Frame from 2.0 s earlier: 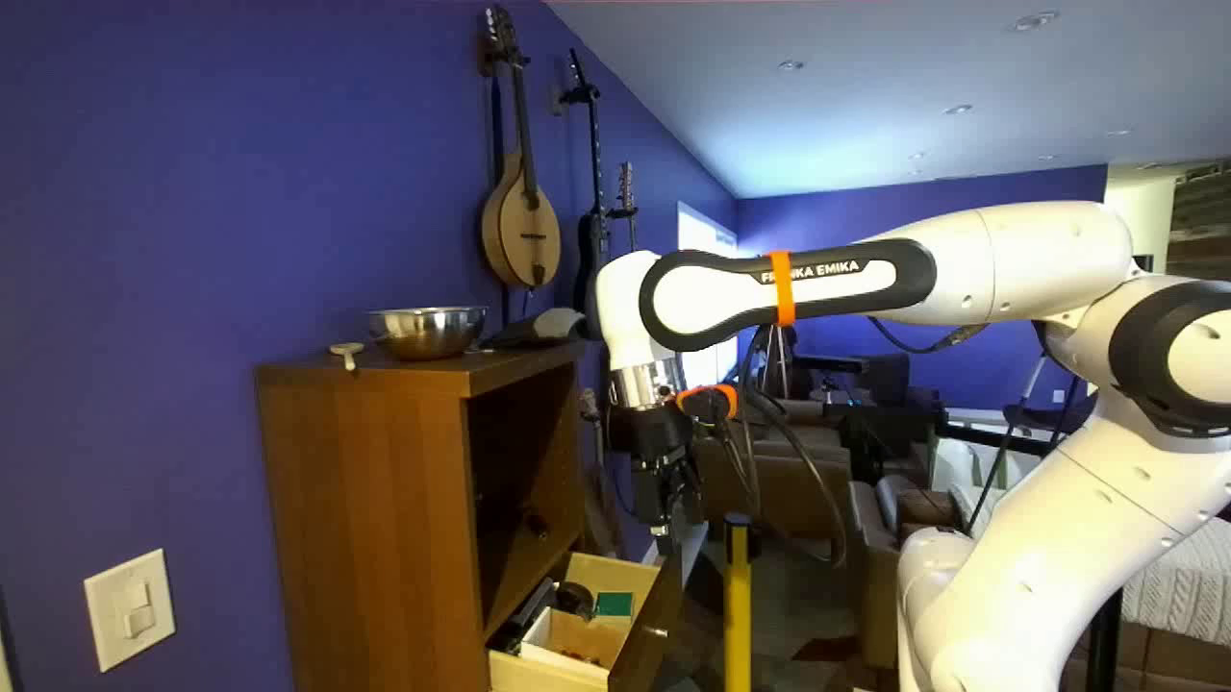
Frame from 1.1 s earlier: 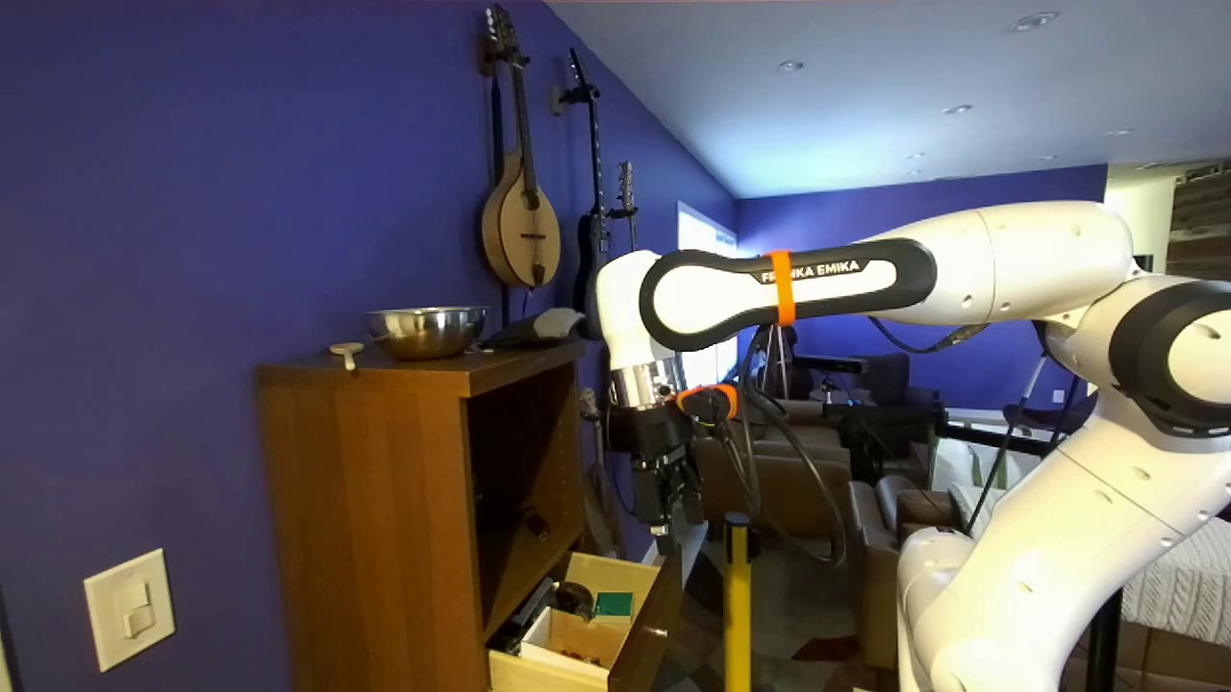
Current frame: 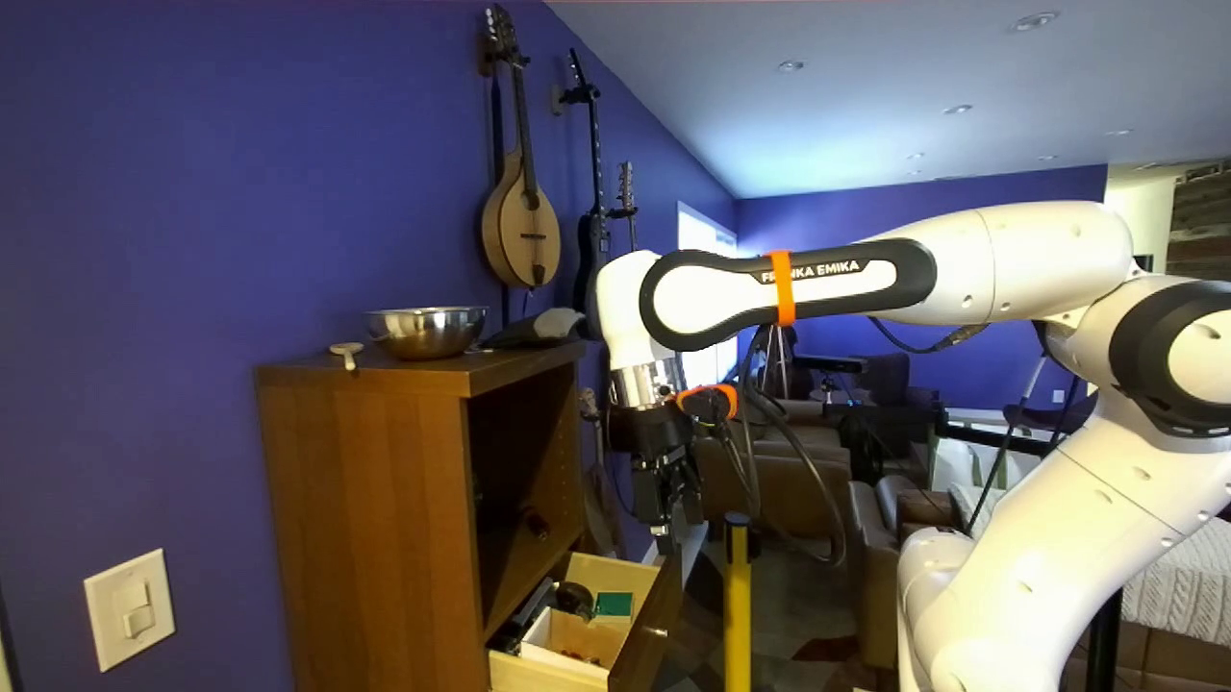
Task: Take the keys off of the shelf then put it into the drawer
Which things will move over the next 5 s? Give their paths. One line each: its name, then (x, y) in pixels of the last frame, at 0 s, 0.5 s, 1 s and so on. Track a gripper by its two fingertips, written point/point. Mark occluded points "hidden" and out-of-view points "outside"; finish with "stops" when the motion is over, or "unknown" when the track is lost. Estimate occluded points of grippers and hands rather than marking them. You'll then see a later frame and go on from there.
gripper: (694, 520)/(667, 546) (693, 519)/(666, 546) (634, 494)/(600, 514) (609, 487)/(573, 507) (586, 546)/(545, 562) (568, 520)/(526, 530) (570, 512)/(528, 520) (549, 539)/(507, 547) (553, 538)/(518, 544) (549, 535)/(532, 537) (541, 535)/(538, 535)

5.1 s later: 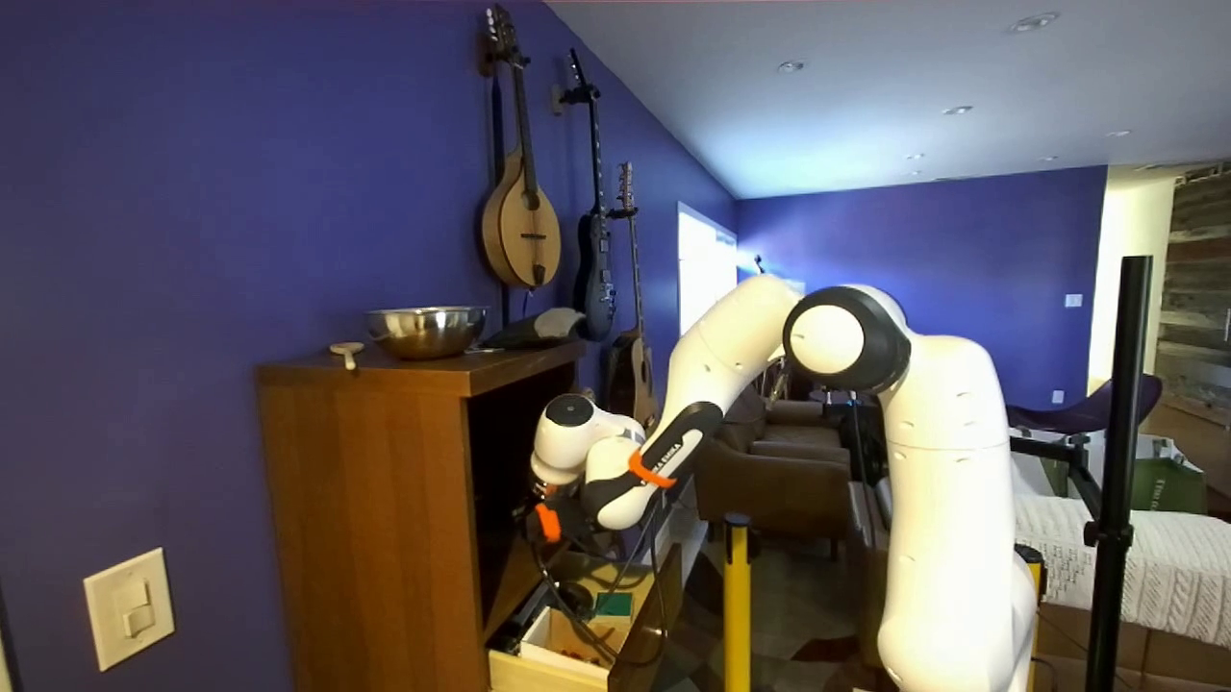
bunch of keys: hidden (533, 543) (567, 554) (594, 565) (593, 571) (593, 575) (579, 578) (571, 584) (566, 591) stops
gripper: (540, 535)/(539, 535) (540, 555)/(539, 555) (577, 542)/(576, 543) (600, 543)/(599, 543) (595, 554)/(594, 554) (592, 549)/(591, 549) (580, 546)/(579, 546) (575, 562)/(574, 562) (591, 561)/(572, 561) (592, 586)/(549, 590) (578, 557)/(533, 561)

